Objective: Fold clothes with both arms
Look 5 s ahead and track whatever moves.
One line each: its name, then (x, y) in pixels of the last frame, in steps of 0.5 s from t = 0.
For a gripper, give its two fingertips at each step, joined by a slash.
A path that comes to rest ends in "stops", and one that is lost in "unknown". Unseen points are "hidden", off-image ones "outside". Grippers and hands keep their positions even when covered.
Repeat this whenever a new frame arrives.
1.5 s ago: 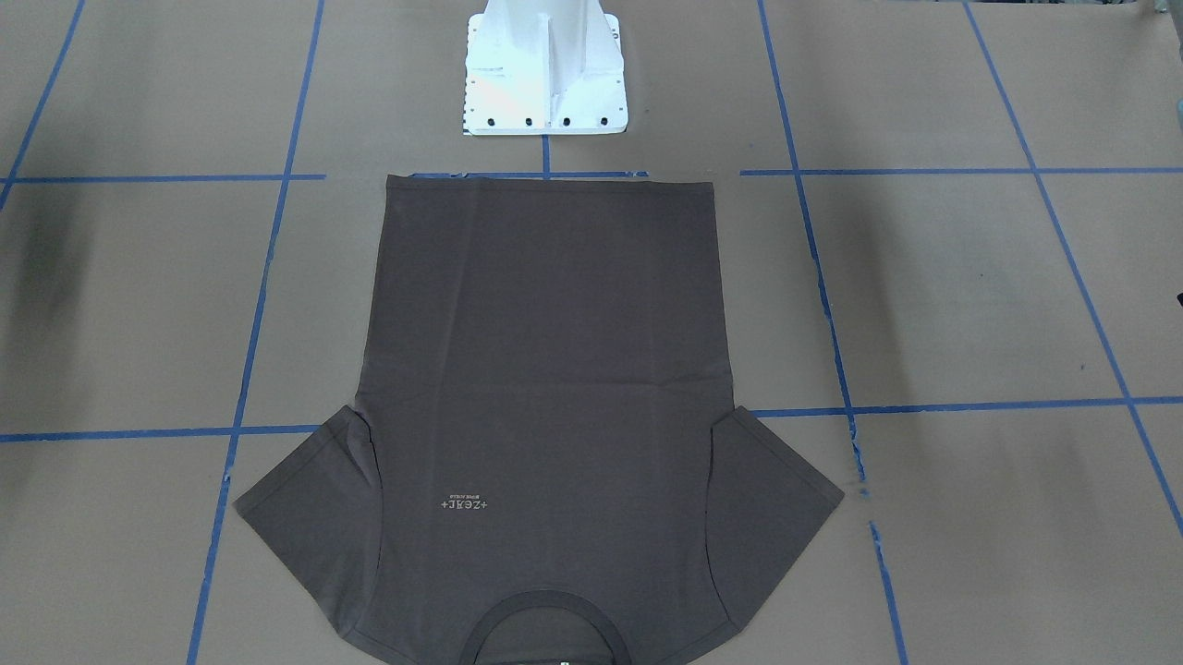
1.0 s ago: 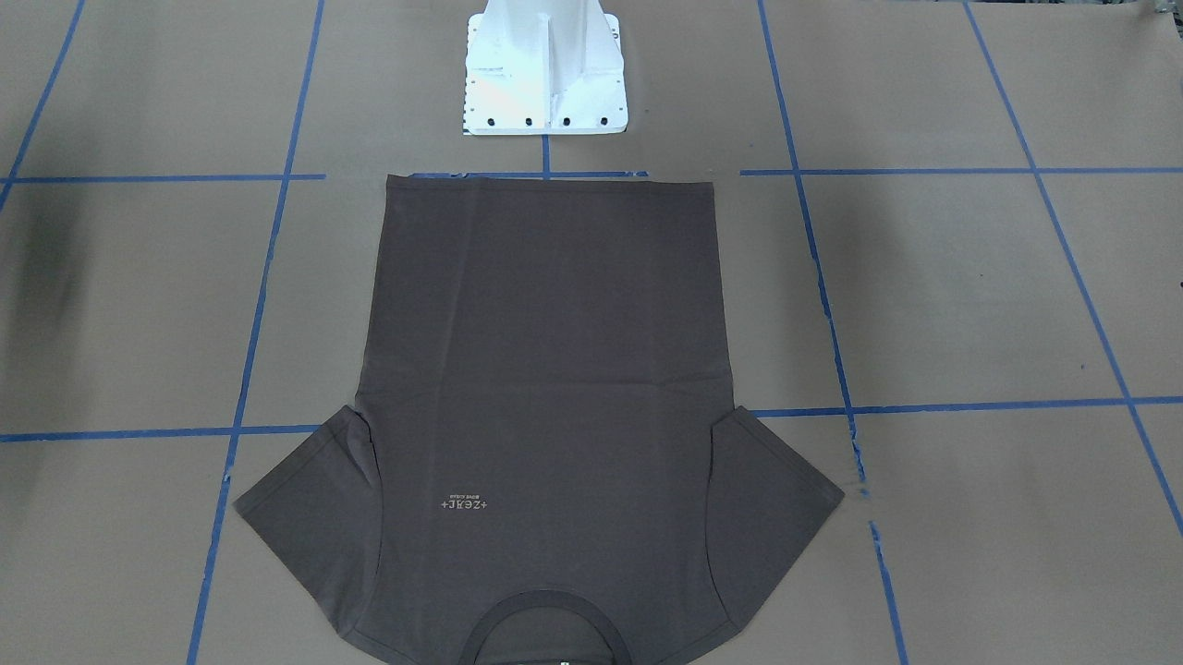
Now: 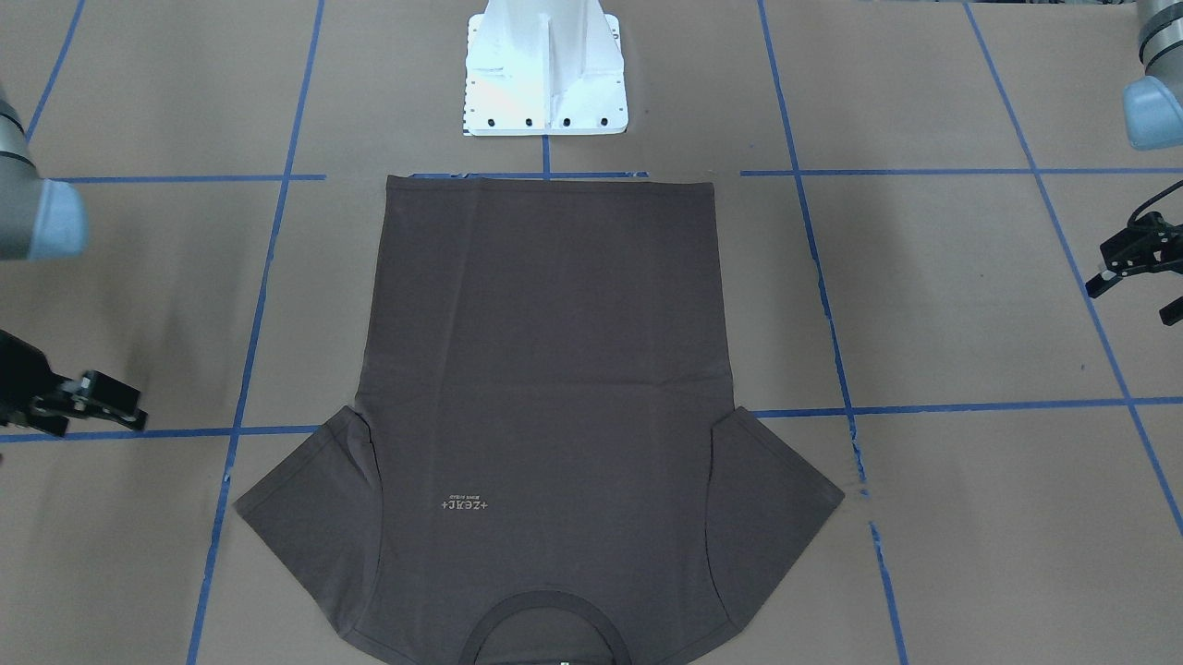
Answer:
robot's left gripper: (1159, 320)/(1091, 294) (1135, 310)/(1072, 279) (1134, 309)/(1071, 277) (1135, 309)/(1072, 277) (1136, 309)/(1073, 278) (1141, 308)/(1078, 277) (1142, 308)/(1079, 277) (1140, 306)/(1077, 276) (1140, 305)/(1078, 275) (1139, 305)/(1077, 278) (1111, 331)/(1047, 304)
robot's right gripper: (141, 422)/(68, 428) (223, 494)/(159, 491) (251, 497)/(196, 491) (263, 499)/(218, 494) (260, 509)/(221, 504) (257, 508)/(227, 504) (247, 506)/(245, 505) (313, 512)/(312, 512) (413, 512)/(412, 512) (459, 508)/(432, 501) (475, 478)/(411, 466)

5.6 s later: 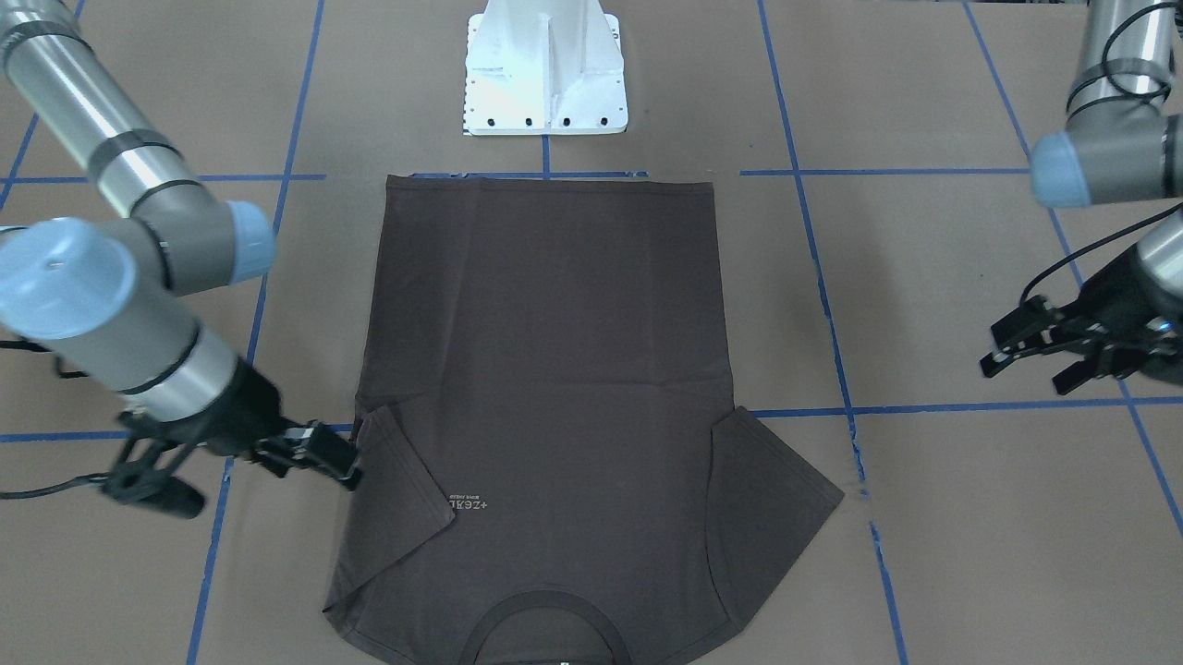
robot's left gripper: (1041, 396)/(973, 379) (944, 446)/(876, 438) (855, 467)/(803, 467) (843, 478)/(799, 479) (856, 491)/(816, 491) (856, 497)/(817, 497) (854, 499)/(819, 499) (851, 499)/(820, 500) (851, 499)/(820, 499) (850, 499)/(822, 500) (838, 500)/(830, 500)
robot's right gripper: (341, 485)/(277, 473) (215, 503)/(152, 489) (185, 493)/(122, 481) (185, 493)/(122, 481) (189, 492)/(126, 480) (192, 492)/(129, 480) stops

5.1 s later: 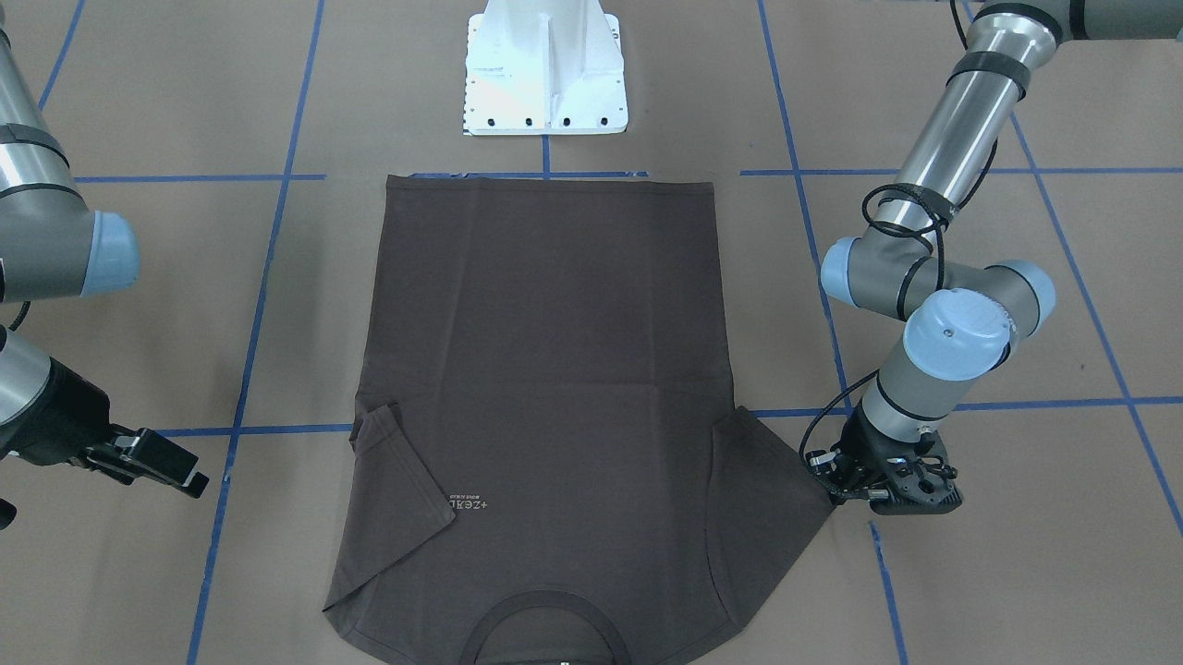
robot's left gripper: (834, 501)/(832, 501) (824, 505)/(824, 505) (840, 507)/(825, 507) (854, 506)/(825, 507) (852, 505)/(823, 506) (849, 503)/(820, 504) (846, 502)/(821, 503) (829, 502)/(825, 502) (803, 496)/(802, 496) (716, 486)/(714, 487) (675, 481)/(673, 481)

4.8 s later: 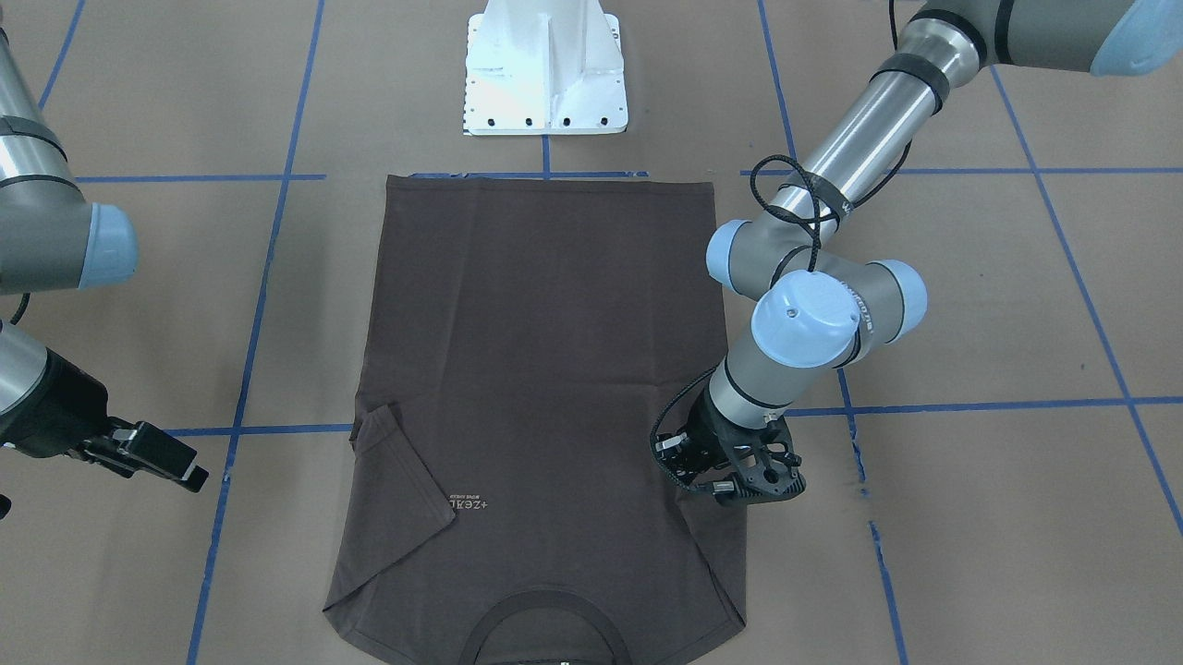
robot's left gripper: (681, 480)/(680, 480) (666, 493)/(664, 493) (673, 517)/(671, 517) (672, 519)/(668, 519) (703, 474)/(647, 472) (741, 388)/(688, 377) (762, 363)/(709, 349) (771, 361)/(713, 347) stops
robot's right gripper: (201, 483)/(138, 471) (200, 483)/(137, 471) (199, 483)/(137, 471) (201, 483)/(138, 470) (216, 425)/(159, 411) (287, 293)/(233, 279) (381, 215)/(335, 195) (404, 182)/(372, 161) (404, 177)/(380, 159) (401, 185)/(377, 167) (413, 192)/(389, 174)

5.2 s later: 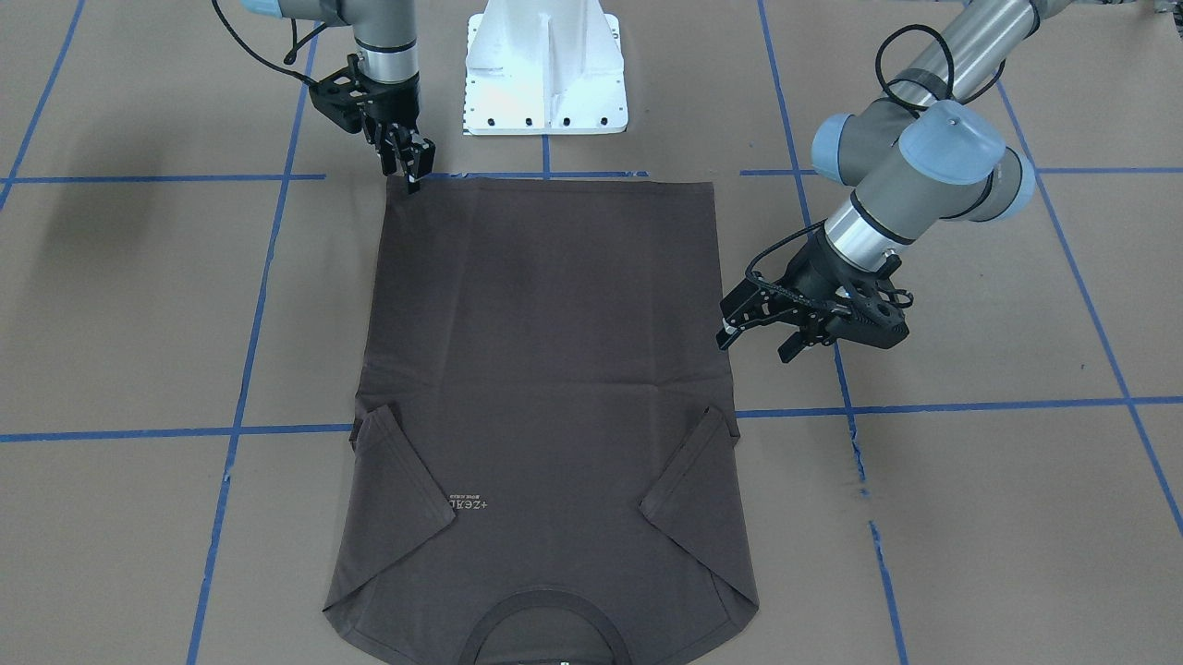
robot's left gripper: (778, 360)/(721, 347) (774, 357)/(718, 346) (769, 296)/(718, 287) (746, 210)/(699, 209) (730, 194)/(686, 203) (719, 188)/(682, 197) (718, 188)/(685, 196) (714, 186)/(685, 193) (714, 186)/(687, 193) (713, 187)/(690, 194) (696, 181)/(695, 182)

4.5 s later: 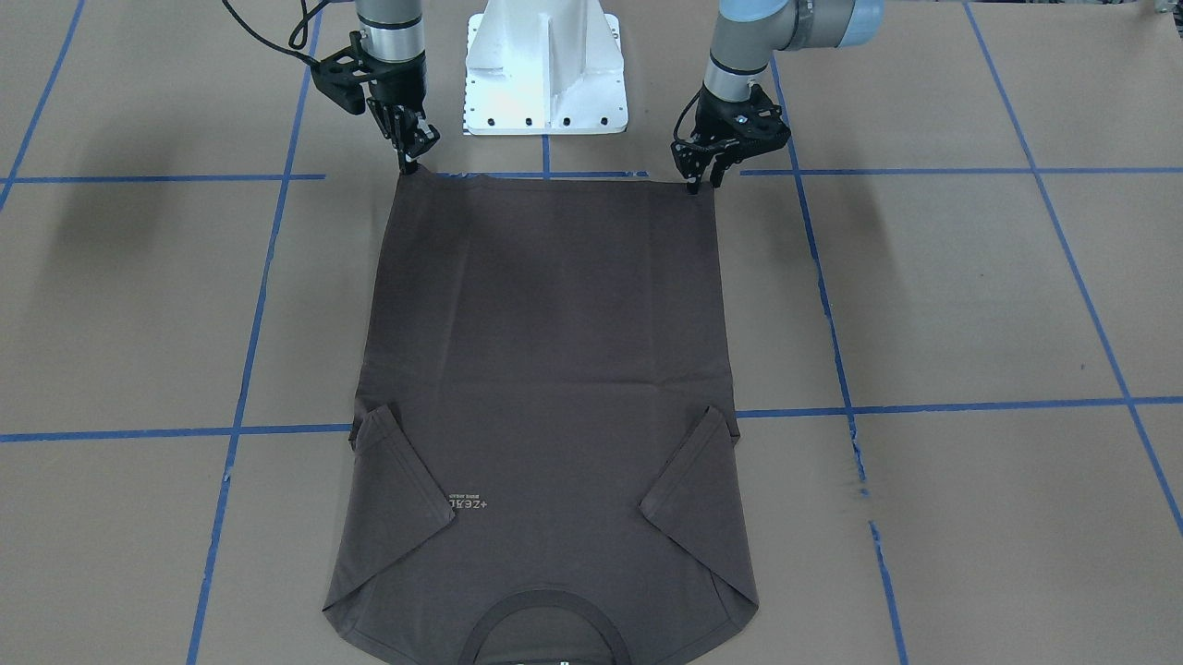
dark gray T-shirt: (545, 427) (546, 421) (547, 414) (550, 395) (553, 383) (558, 412) (563, 441) (572, 457) (573, 462) stops
robot's left gripper: (712, 188)/(690, 194) (695, 179)/(695, 180) (680, 140)/(679, 140) (662, 102)/(661, 103) (686, 162)/(685, 163) (720, 316)/(719, 316) (767, 402)/(766, 403) (759, 442)/(758, 443) (769, 456)/(768, 457) (775, 461)/(774, 462) (780, 468)/(777, 470)
robot's right gripper: (409, 173)/(408, 172) (410, 173)/(409, 172) (394, 161)/(393, 160) (386, 135)/(385, 135) (374, 186)/(373, 186) (356, 302)/(355, 301) (361, 414)/(360, 413) (370, 472)/(369, 471) (365, 503)/(364, 502) (371, 521)/(369, 520) (372, 525)/(370, 524)

